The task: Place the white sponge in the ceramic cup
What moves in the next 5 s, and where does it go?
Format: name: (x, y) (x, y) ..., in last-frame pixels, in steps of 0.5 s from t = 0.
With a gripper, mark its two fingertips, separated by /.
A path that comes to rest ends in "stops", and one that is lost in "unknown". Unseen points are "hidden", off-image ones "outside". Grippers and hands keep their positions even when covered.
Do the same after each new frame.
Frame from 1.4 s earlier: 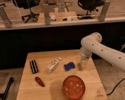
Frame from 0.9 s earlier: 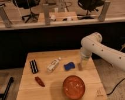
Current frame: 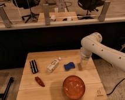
robot's right gripper: (82, 68)/(78, 55) (79, 67)/(75, 55) (77, 69)/(73, 56) (76, 69)/(72, 57) (74, 70)/(72, 58) (74, 70)/(71, 58) (73, 70)/(71, 59) (73, 71)/(70, 60) (72, 72)/(69, 61) (71, 73)/(69, 62) (71, 72)/(69, 64)

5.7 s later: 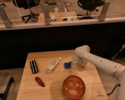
robot's right gripper: (71, 67)/(71, 66) (72, 66)/(72, 65) (72, 67)/(71, 64) (72, 66)/(72, 65) (73, 68)/(72, 64) (73, 68)/(72, 64) (74, 70)/(72, 62) (73, 68)/(72, 64) (74, 68)/(73, 65) stops

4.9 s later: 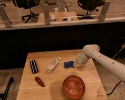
robot's right gripper: (74, 67)/(73, 65) (74, 67)/(73, 65) (74, 68)/(73, 64) (74, 71)/(71, 60) (71, 73)/(67, 61) (69, 73)/(65, 62) (66, 71)/(62, 60) (67, 67)/(62, 57) (71, 67)/(67, 57) stops

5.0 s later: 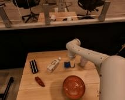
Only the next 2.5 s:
robot's right gripper: (71, 67)/(67, 57) (71, 67)/(67, 57) (71, 69)/(67, 59) (71, 69)/(67, 60) (70, 67)/(68, 63) (69, 65)/(69, 65)

